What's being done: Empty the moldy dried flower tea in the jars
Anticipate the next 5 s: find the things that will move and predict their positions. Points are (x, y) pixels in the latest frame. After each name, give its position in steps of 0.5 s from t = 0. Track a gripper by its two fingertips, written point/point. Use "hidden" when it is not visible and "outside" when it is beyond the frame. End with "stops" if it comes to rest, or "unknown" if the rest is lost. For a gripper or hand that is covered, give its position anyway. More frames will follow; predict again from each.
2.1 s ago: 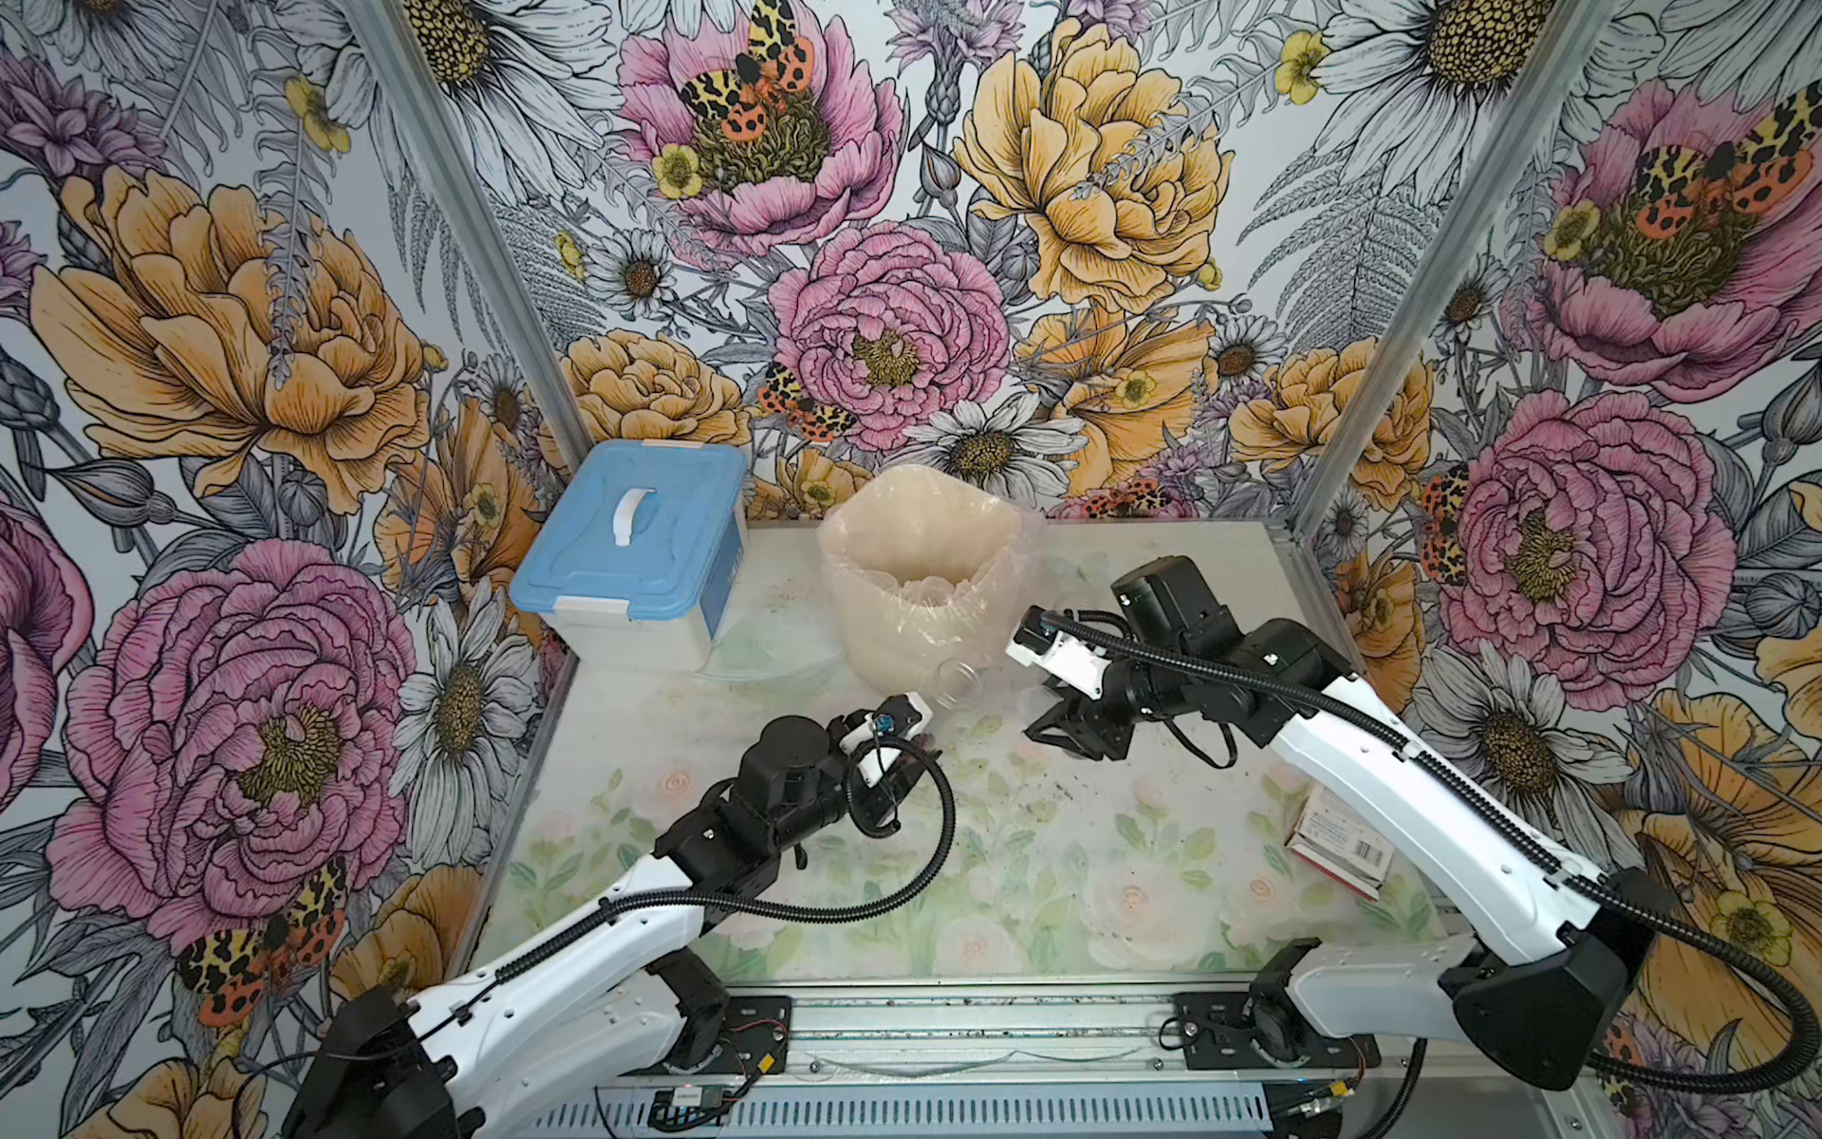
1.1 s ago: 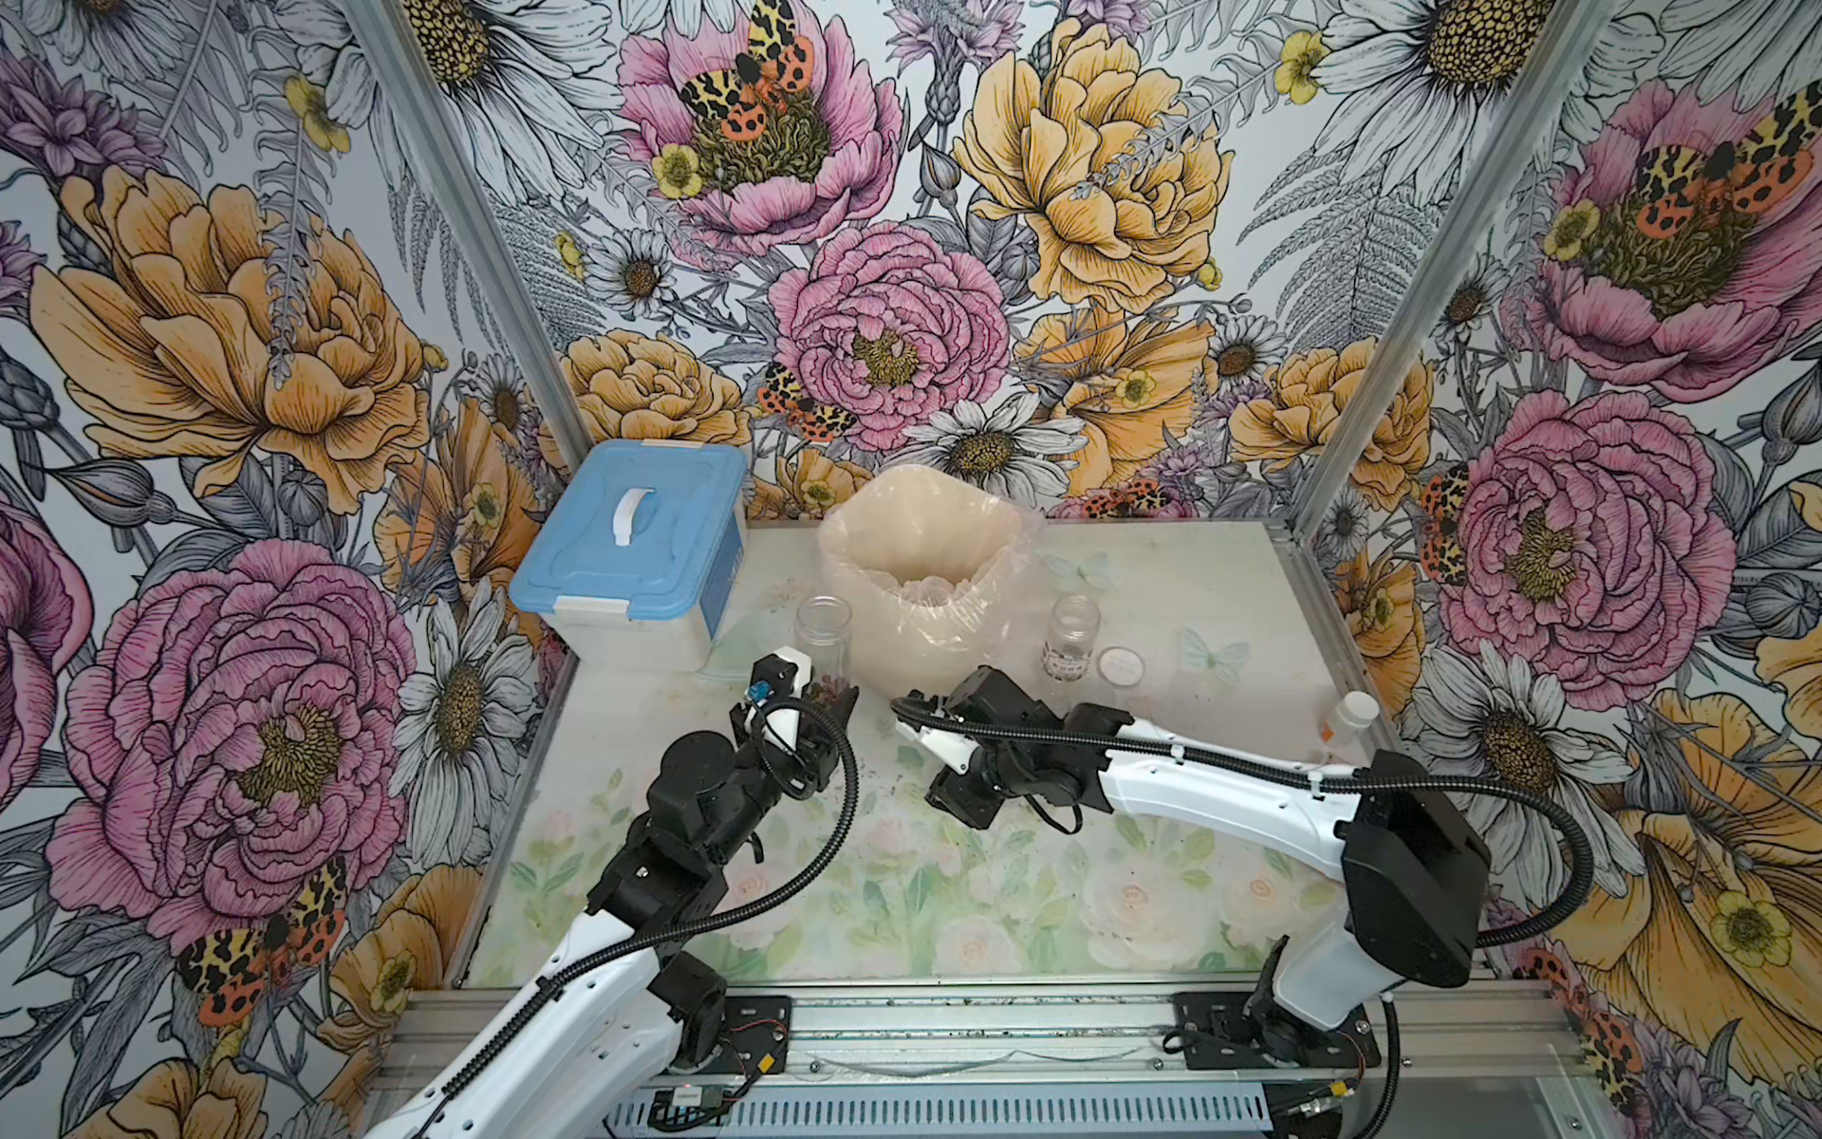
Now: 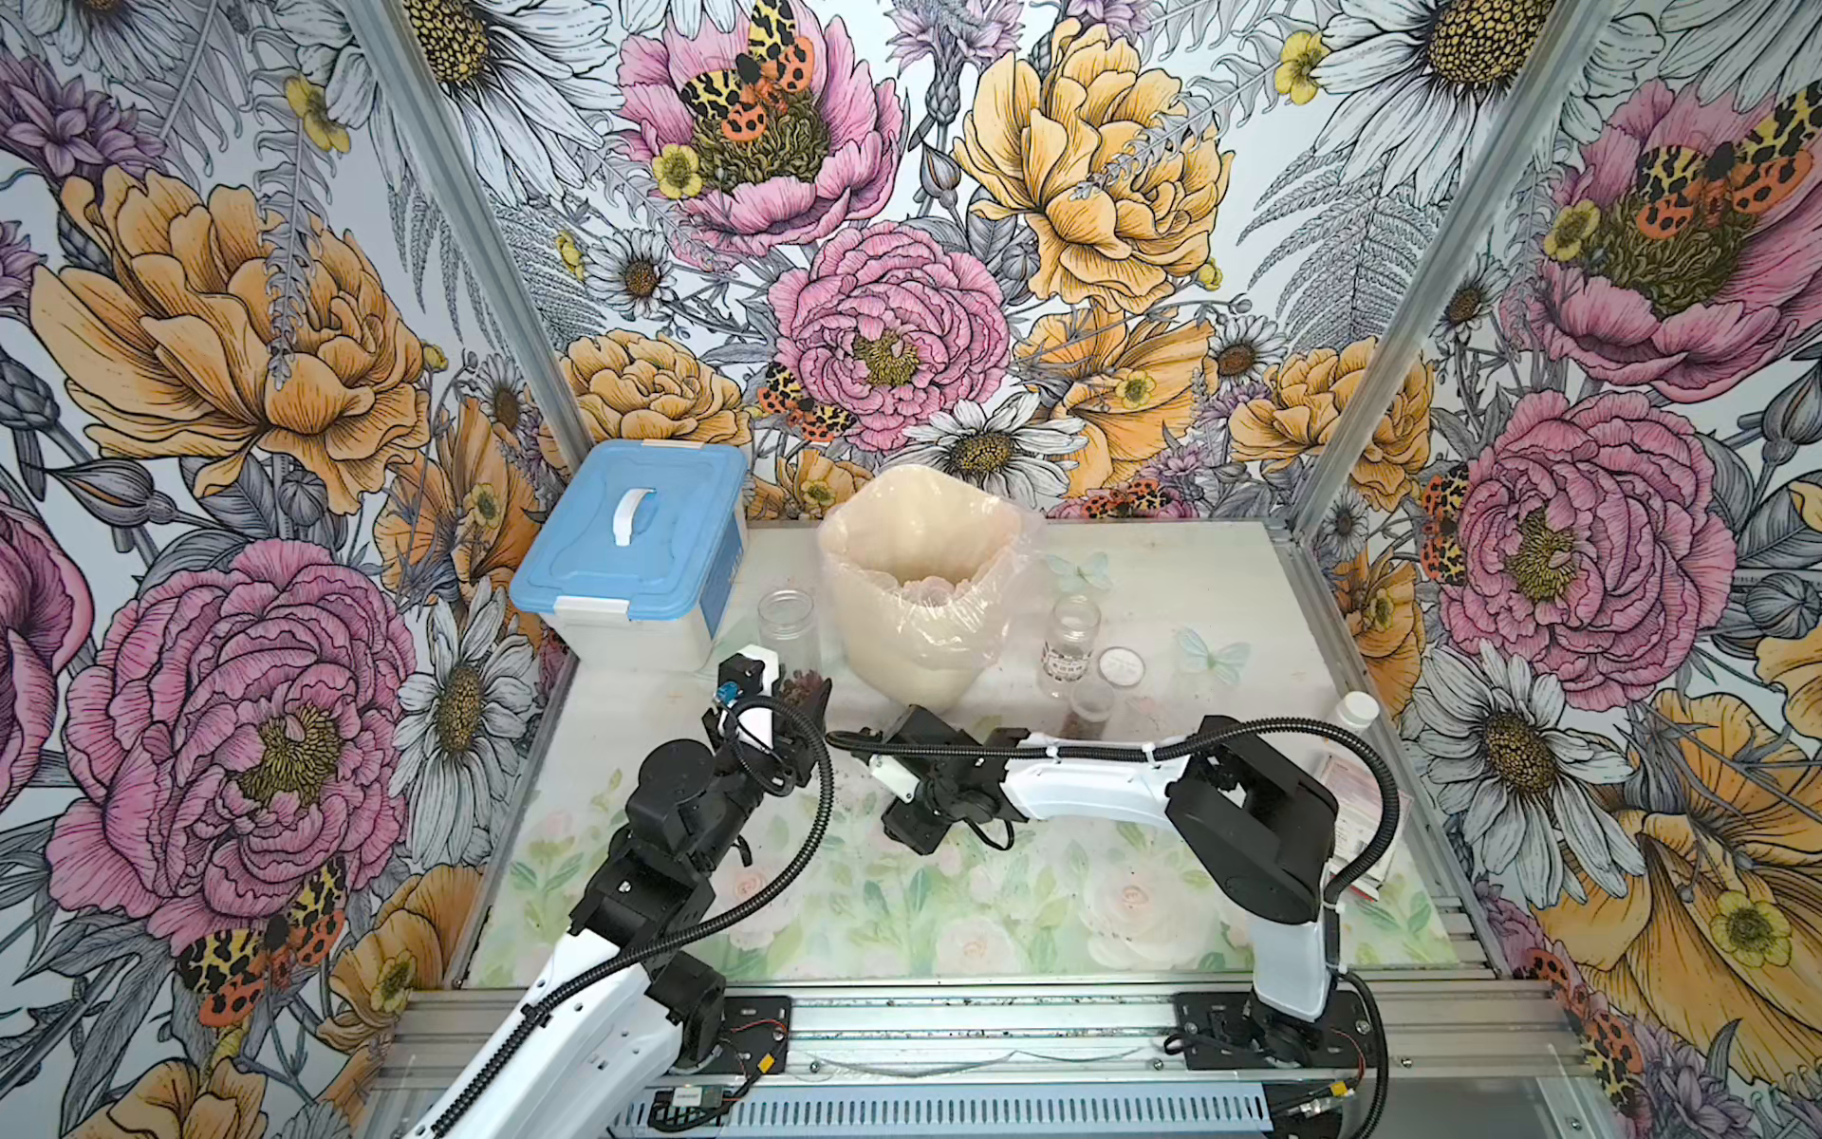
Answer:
open clear jar of flower tea: (794, 646) (794, 646) (799, 646) (838, 643) (878, 636) (881, 631) (884, 627) (885, 624) hidden hidden (1079, 530)
robot's left gripper: (786, 669)/(827, 683) (785, 669)/(826, 683) (794, 670)/(834, 685) (857, 667)/(889, 689) (895, 656)/(925, 682) (897, 649)/(927, 673) (899, 647)/(931, 671) (886, 630)/(946, 670) (863, 621)/(927, 663) (854, 623)/(918, 664) (851, 631)/(915, 670)
robot's right gripper: (889, 832)/(911, 802) (872, 829)/(907, 781) (893, 795)/(928, 738) (914, 707)/(947, 648) (873, 677)/(900, 625) (862, 665)/(887, 621) (859, 658)/(880, 625) (875, 638)/(900, 606) (964, 564)/(995, 534) (1019, 536)/(1038, 503) (1033, 531)/(1038, 495)

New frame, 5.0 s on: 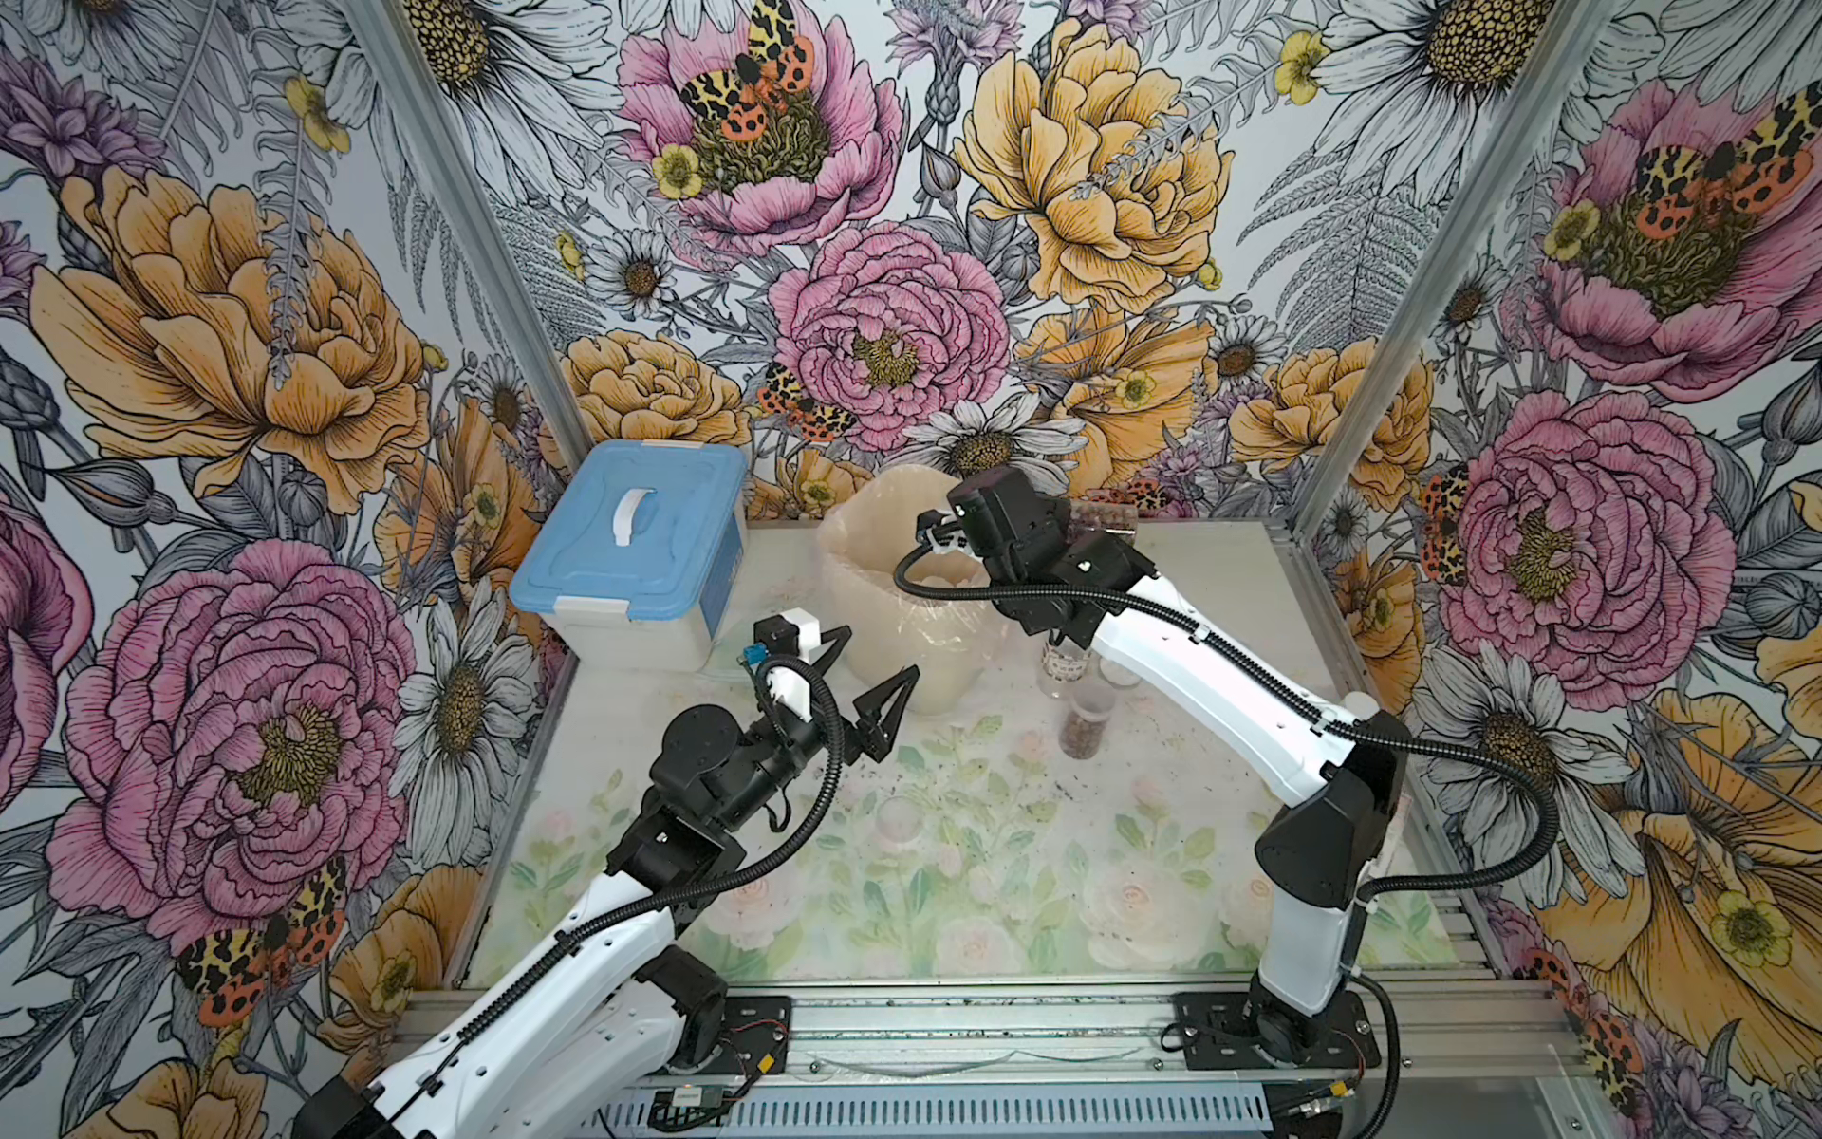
robot's left gripper: (851, 631)/(915, 670) (842, 635)/(906, 672) (831, 636)/(895, 670) (822, 637)/(885, 670) (816, 637)/(879, 668) (812, 639)/(876, 669) (809, 638)/(872, 668) (809, 638)/(872, 667) (805, 641)/(868, 669) (798, 629)/(860, 648) (796, 574)/(845, 574)
robot's right gripper: (1033, 531)/(1038, 495) (1041, 530)/(1037, 495) (1037, 536)/(1028, 503) (1035, 539)/(1024, 506) (1035, 526)/(1024, 493) (1033, 527)/(1021, 495) (1022, 529)/(1011, 498) (1023, 519)/(1013, 488) (1023, 524)/(1013, 493) (1002, 531)/(1002, 498) (1003, 520)/(1015, 487)

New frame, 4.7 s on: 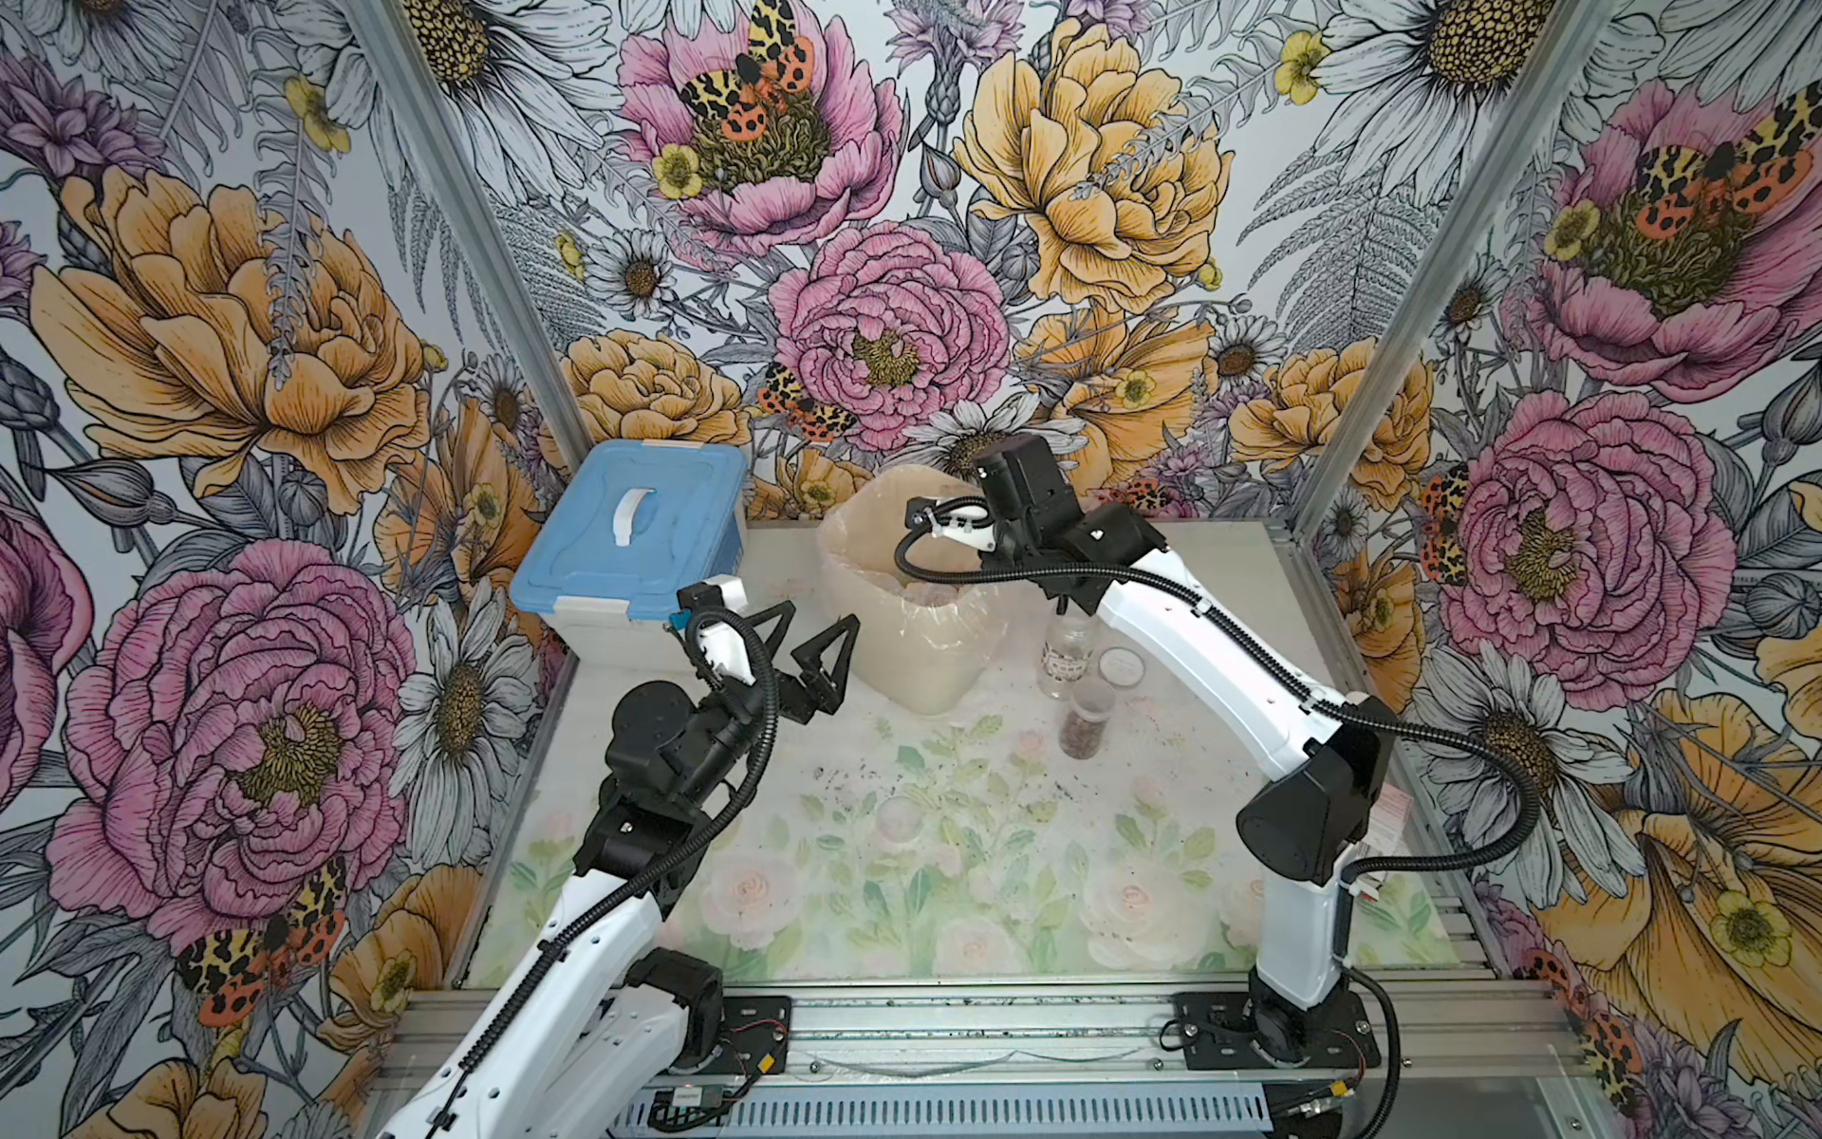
robot's left gripper: (793, 606)/(855, 620) (818, 547)/(861, 545) (899, 524)/(932, 523) (930, 540)/(955, 538) (952, 547)/(954, 547) (953, 549)/(956, 549) (948, 535)/(951, 535) (931, 506)/(933, 506) (933, 496)/(935, 496) (940, 489)/(942, 488) (954, 486)/(956, 485)
robot's right gripper: (1001, 523)/(1007, 490) (1005, 534)/(1018, 501) (989, 570)/(1002, 537) (982, 573)/(995, 540) (985, 577)/(997, 544) (987, 590)/(1005, 541) (1002, 595)/(1032, 532) (1048, 511)/(1114, 486) (1100, 441)/(1122, 494) (1075, 446)/(1078, 495) (1059, 435)/(1055, 479)

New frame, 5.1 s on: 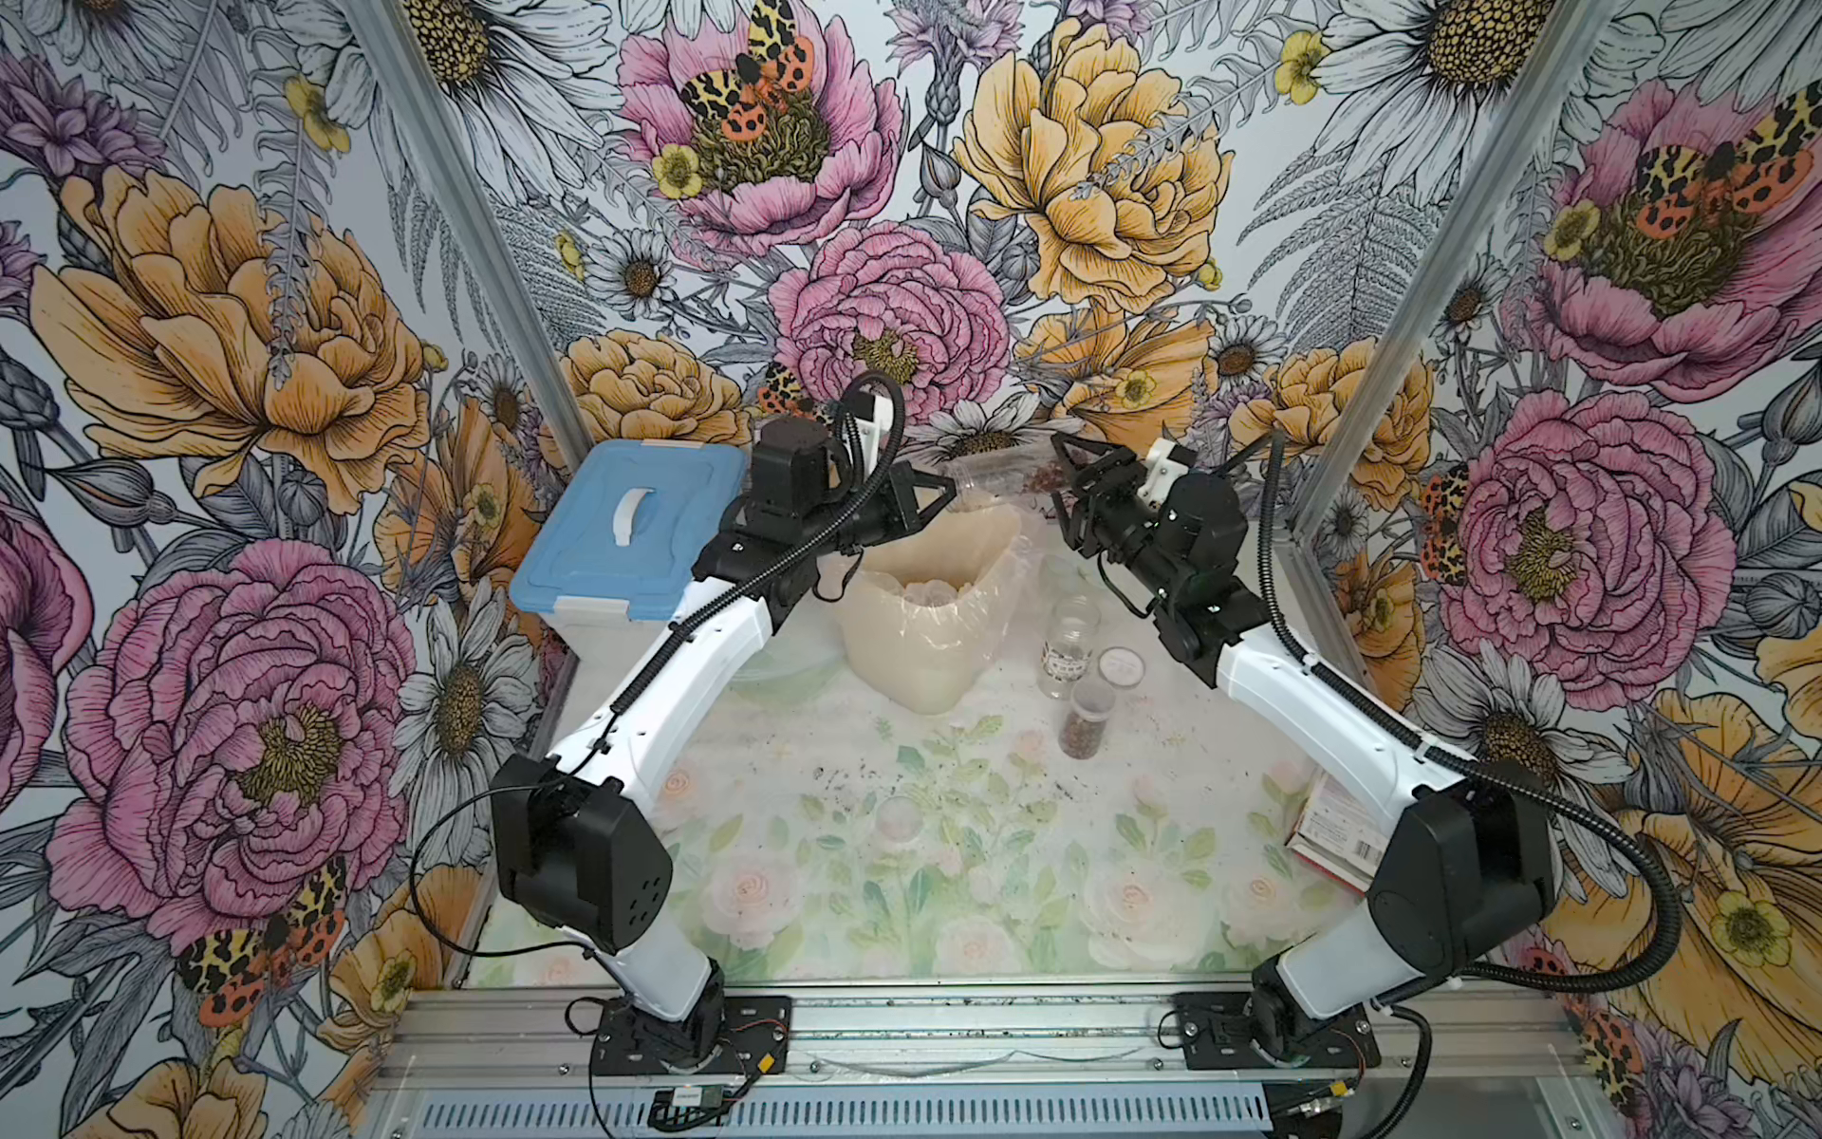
open clear jar of flower tea: (1008, 476) (1013, 480) (1011, 493) (1005, 490) (1028, 456) (1001, 462) (974, 464) (959, 462) (972, 454) (995, 441) (1002, 439)
robot's left gripper: (957, 488)/(959, 487) (961, 494)/(964, 493) (898, 506)/(927, 495) (845, 546)/(896, 536) (835, 562)/(891, 552) (832, 564)/(889, 553) (832, 563)/(889, 553) (832, 562)/(889, 551) (832, 560)/(889, 550) (845, 544)/(890, 528) (902, 508)/(929, 477)
robot's right gripper: (1058, 435)/(1053, 477) (1066, 440)/(1057, 474) (1066, 448)/(1063, 480) (1043, 431)/(1059, 456) (998, 441)/(1031, 448) (949, 472)/(987, 460) (933, 461)/(973, 451) (953, 441)/(992, 435) (938, 448)/(977, 443) (996, 415)/(1029, 424) (1053, 383)/(1059, 410)

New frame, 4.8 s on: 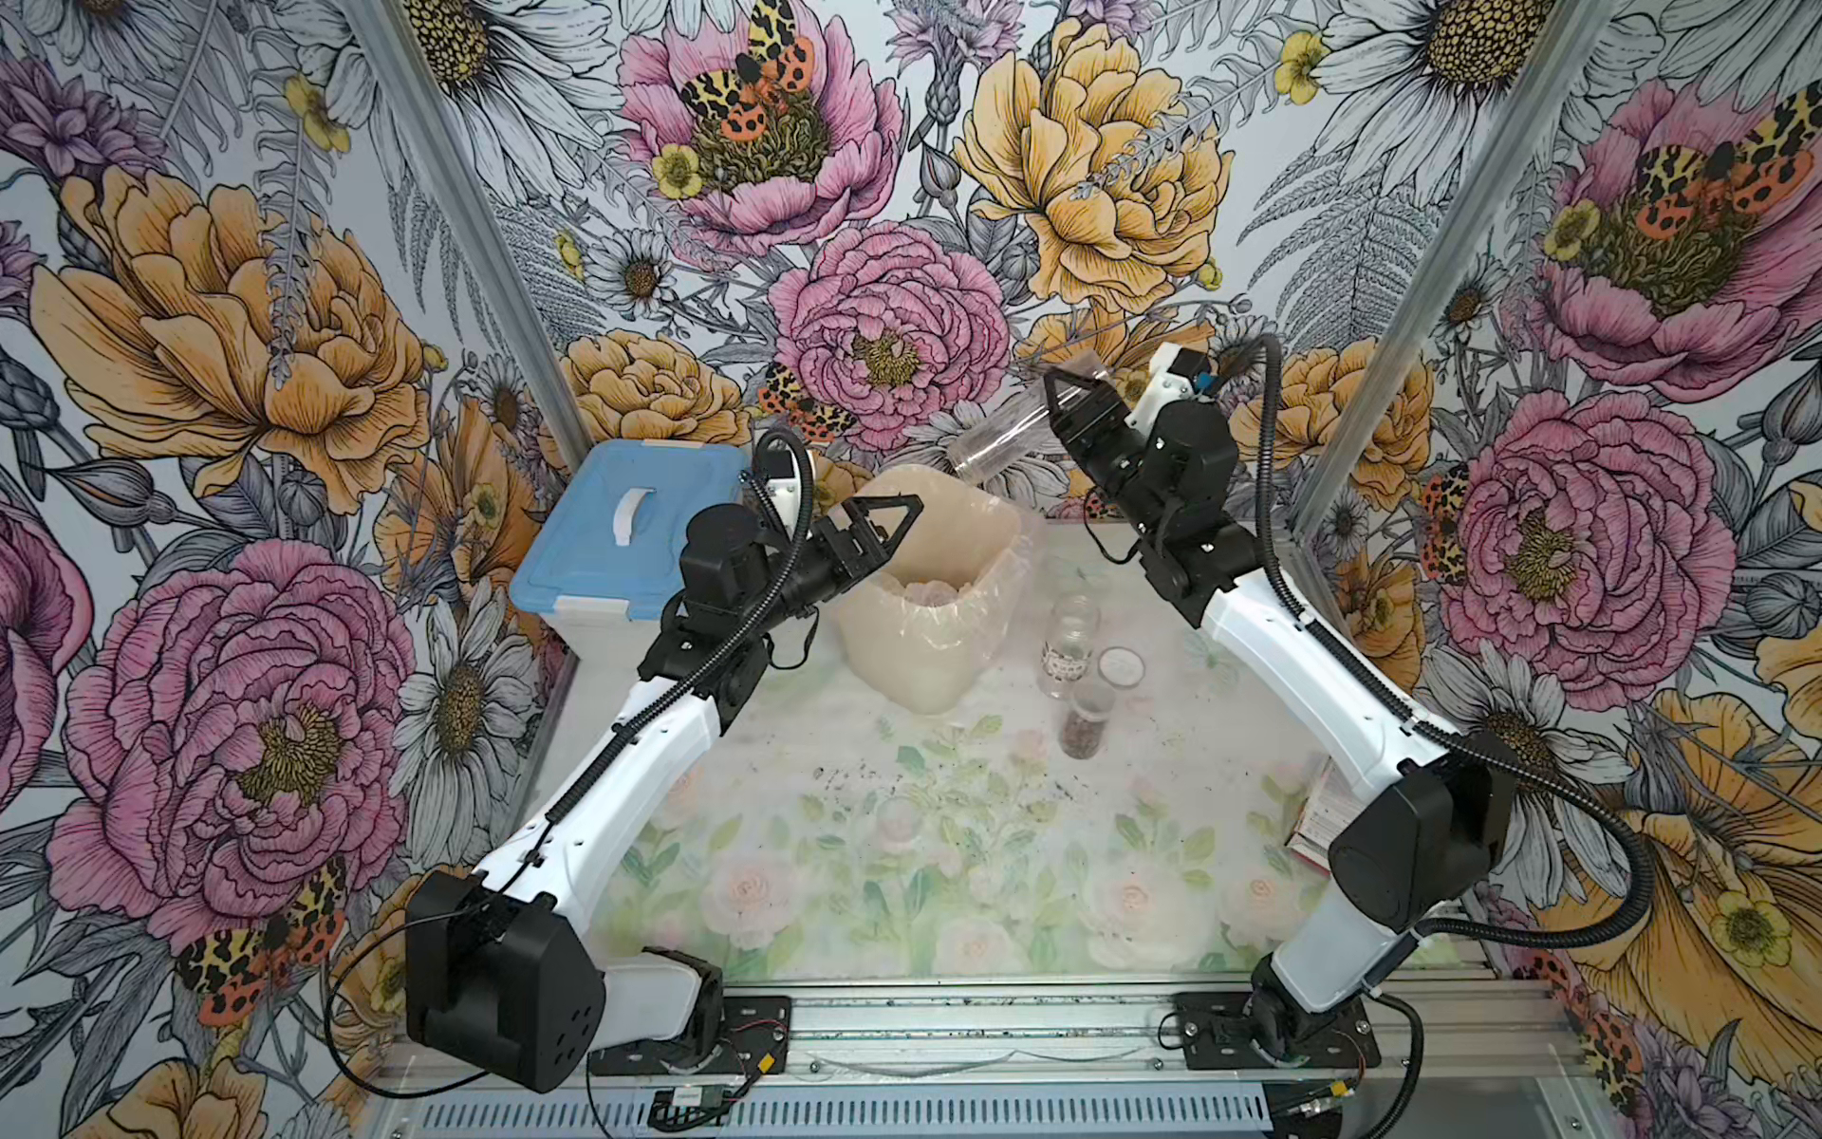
open clear jar of flower tea: (1005, 433) (999, 447) (993, 459) (990, 463) (987, 467) (987, 471) (994, 477) (999, 481) hidden hidden hidden
robot's left gripper: (886, 531)/(919, 504) (922, 495)/(942, 457) (941, 491)/(961, 451) (961, 497)/(977, 468) (962, 498)/(978, 470) (965, 497)/(980, 471) (965, 500)/(979, 477) (965, 502)/(990, 488) (969, 615)/(1010, 623) (896, 710)/(941, 724) (870, 723)/(913, 738)
robot's right gripper: (1048, 374)/(1065, 398) (1046, 410)/(1045, 440) (1048, 414)/(1044, 443) (1048, 417)/(1043, 447) (1048, 422)/(1042, 452) (1040, 428)/(1035, 458) (1040, 433)/(1034, 466) (1106, 436)/(1105, 483) (1181, 493)/(1216, 537) (1162, 549)/(1209, 585) (1161, 563)/(1211, 597)

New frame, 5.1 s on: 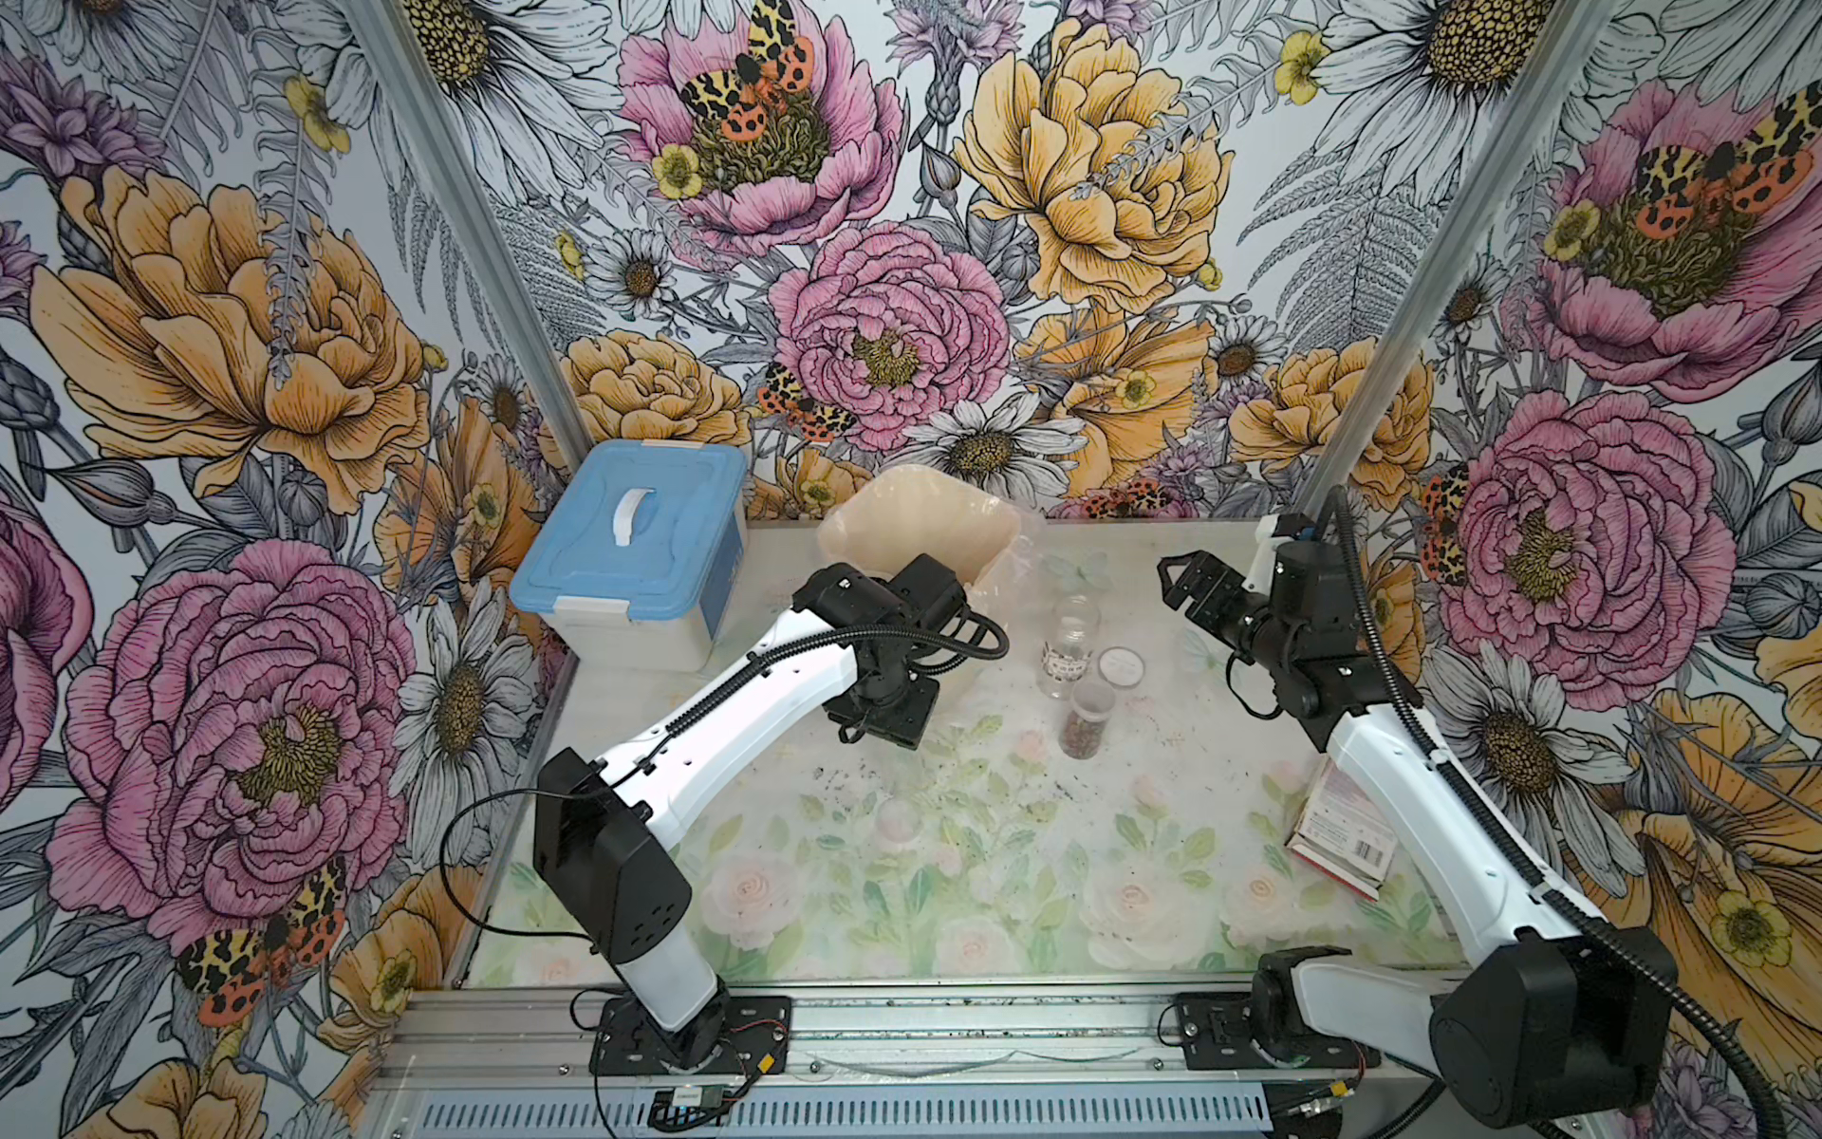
clear jar of dark flower tea: (1085, 715) (1085, 715) (1085, 715) (1085, 715) (1085, 715) (1085, 715) (1085, 715) (1082, 715) (1082, 715) (1067, 714) (1030, 712)
robot's left gripper: (867, 722)/(910, 738) (864, 722)/(905, 739) (863, 726)/(903, 741) (860, 727)/(912, 745) (853, 726)/(916, 747) (846, 702)/(926, 725) (877, 684)/(952, 703) (886, 665)/(960, 685) stops
robot's right gripper: (1162, 564)/(1212, 598) (1163, 569)/(1213, 603) (1162, 571)/(1213, 605) (1162, 571)/(1213, 605) (1159, 571)/(1210, 605) (1139, 599)/(1196, 624) (1065, 679)/(1129, 671) (1070, 712)/(1127, 699) (1067, 708)/(1115, 696) (1071, 710)/(1108, 700) (1060, 690)/(1096, 679)

